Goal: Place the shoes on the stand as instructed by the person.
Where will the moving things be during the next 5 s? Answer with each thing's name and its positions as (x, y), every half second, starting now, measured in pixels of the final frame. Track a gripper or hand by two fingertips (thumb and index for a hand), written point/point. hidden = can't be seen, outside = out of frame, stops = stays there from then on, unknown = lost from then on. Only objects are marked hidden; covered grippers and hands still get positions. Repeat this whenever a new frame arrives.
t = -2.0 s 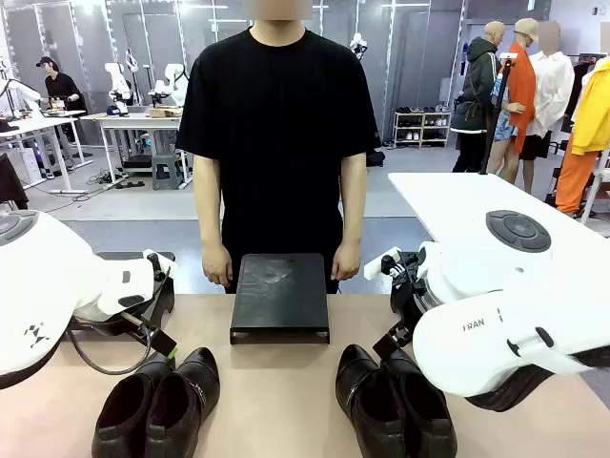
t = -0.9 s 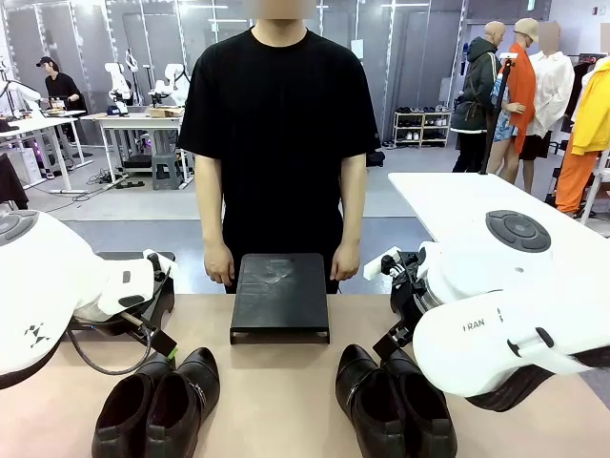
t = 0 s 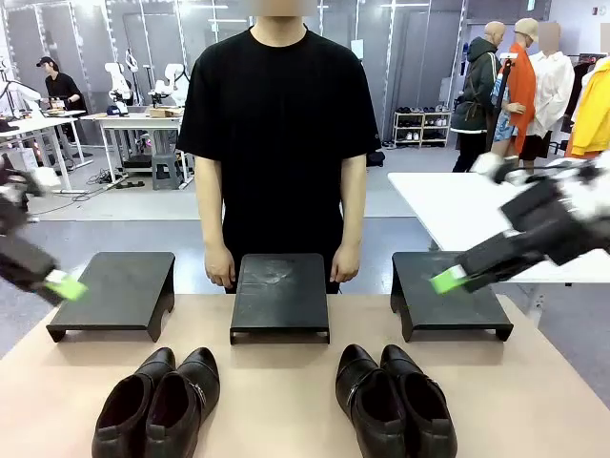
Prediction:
hand on the left: (234, 281)/(230, 287) (234, 281)/(232, 289) (238, 280)/(235, 286) (248, 268)/(240, 274) (224, 214)/(219, 219) (179, 138)/(166, 147) (178, 223)/(155, 242) (169, 226)/(146, 245) (181, 222)/(157, 242) (189, 218)/(165, 237) (189, 215)/(165, 234)
hand on the right: (331, 280)/(337, 281) (334, 281)/(339, 283) (340, 281)/(347, 284) (353, 283)/(360, 285) (355, 286)/(362, 289) (334, 288)/(340, 291) (325, 283)/(331, 287) (325, 283)/(331, 288) (333, 286)/(340, 290) (347, 287)/(354, 290) (351, 288)/(359, 291)
robot's left gripper: (90, 299)/(76, 302) outside outside outside outside outside outside outside outside (35, 295)/(4, 316) (128, 357)/(77, 360)
robot's right gripper: (455, 291)/(429, 290) (601, 311)/(600, 281) outside outside stops

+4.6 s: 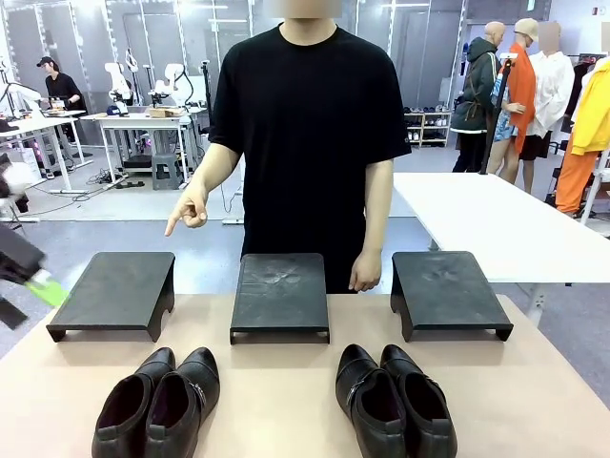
pair of black dress shoes: (157, 406) (157, 406) (157, 406) (157, 406) (157, 406) (157, 406) (149, 402) (106, 379) (68, 354) (56, 346) (63, 316)
hand on the left: (190, 217)/(167, 236) (188, 215)/(164, 233) (187, 214)/(161, 231) stops
robot's left gripper: (62, 305)/(25, 323) (137, 364)/(84, 365) (154, 379)/(100, 378) (167, 397)/(113, 397) (167, 419)/(119, 419) (167, 430)/(135, 429) (153, 428)/(147, 428) (133, 414)/(129, 414) (34, 361)/(30, 361) (30, 352)/(26, 352) (32, 339)/(27, 339)

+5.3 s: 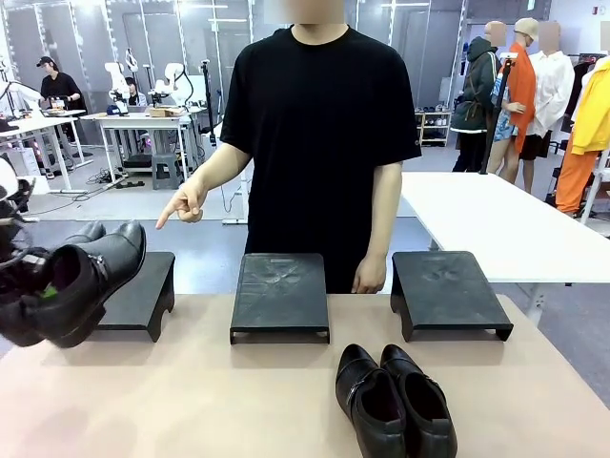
pair of black dress shoes: (71, 283) (90, 258) (98, 260) (109, 266) (114, 274) stops
hand on the left: (185, 211)/(157, 228) (182, 209)/(156, 225) (180, 201)/(152, 218) (185, 198)/(157, 214) (179, 198)/(152, 215) (179, 199)/(151, 216) (182, 205)/(160, 218) (232, 252)/(220, 258) (232, 281)/(225, 282) (246, 276)/(239, 283) (242, 277)/(236, 285)
hand on the right: (353, 291)/(360, 295) (350, 292)/(357, 296) (349, 292)/(356, 296) (348, 292)/(356, 296) (348, 291)/(356, 295) (347, 291)/(355, 295) (347, 291)/(355, 294) (346, 289)/(354, 293) (350, 283)/(357, 286) (350, 279)/(357, 281) (354, 277)/(361, 280)
robot's left gripper: (47, 302)/(43, 302) (76, 271)/(73, 270) (88, 271)/(85, 271) (100, 278)/(97, 277) (106, 286)/(103, 285) (119, 282)/(91, 281) (121, 275)/(88, 274) (122, 273)/(84, 272) (122, 273)/(84, 272) (122, 273)/(84, 272) (111, 253)/(73, 256)

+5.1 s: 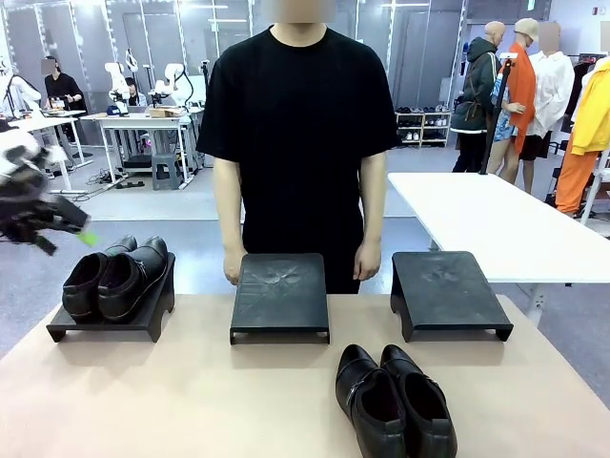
hand on the left: (241, 278)/(235, 285) (259, 275)/(252, 282) (263, 276)/(256, 284) (248, 284)/(241, 292) (237, 289)/(231, 298) (232, 291)/(226, 301) (228, 292)/(221, 302) (228, 292)/(222, 302) (231, 291)/(224, 300) (243, 286)/(236, 294) (249, 282)/(242, 290)
hand on the right: (355, 277)/(361, 280) (365, 277)/(371, 280) (366, 275)/(373, 278) (355, 272)/(361, 275) (366, 199)/(374, 197) (380, 142)/(398, 142) (362, 213)/(391, 229) (367, 210)/(395, 228) (372, 206)/(400, 225) (378, 200)/(406, 220) (382, 198)/(409, 219)
robot's left gripper: (94, 245)/(58, 251) outside outside outside outside stops
robot's right gripper: outside outside outside outside outside outside outside outside outside (573, 354)/(546, 329) (470, 362)/(424, 348)

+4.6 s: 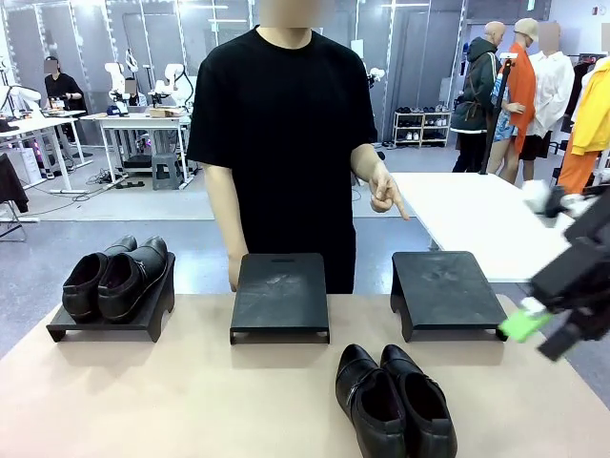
pair of black dress shoes: (396, 405) (396, 405) (396, 405) (396, 405) (396, 405) (396, 405) (396, 405) (396, 403) (427, 370) (481, 323) (508, 316)
hand on the left: (245, 285)/(238, 293) (250, 281)/(243, 289) (255, 278)/(247, 287) stops
robot's right gripper: (547, 356)/(513, 334) (459, 364)/(412, 351) (426, 366)/(377, 358) (420, 383)/(370, 380) (423, 397)/(371, 395) (411, 408)/(384, 409) (410, 417)/(390, 419) (401, 422)/(397, 422) (410, 390)/(406, 390) (494, 332)/(489, 333) (523, 324)/(518, 324)

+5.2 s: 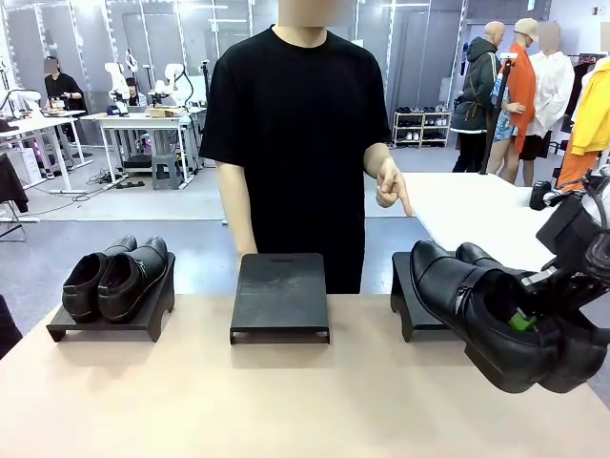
pair of black dress shoes: (510, 317) (504, 307) (474, 276) (454, 257) (451, 260) (451, 266) (453, 272) stops
hand on the left: (254, 279)/(247, 287) (254, 279)/(246, 287) (254, 279)/(247, 287) (254, 279)/(247, 287) (255, 278)/(248, 287) (256, 278)/(249, 286) (258, 276)/(250, 285) (260, 275)/(252, 284) (265, 273)/(257, 282) (273, 271)/(266, 279) (283, 268)/(275, 277)
hand on the right: (384, 191)/(410, 216) (382, 189)/(408, 213) (381, 185)/(407, 208) (380, 182)/(407, 204) (381, 180)/(409, 202) (383, 180)/(410, 202) (384, 182)/(411, 205) (386, 184)/(412, 207) (384, 202)/(403, 218) (381, 254)/(388, 260) (384, 270)/(391, 274)
robot's right gripper: (522, 328)/(517, 328) (516, 319)/(511, 319) (483, 274)/(480, 274) (461, 267)/(457, 267) (457, 269)/(454, 269) (458, 277)/(455, 277) (461, 279)/(453, 279) (476, 274)/(446, 273) (479, 271)/(444, 270) stops

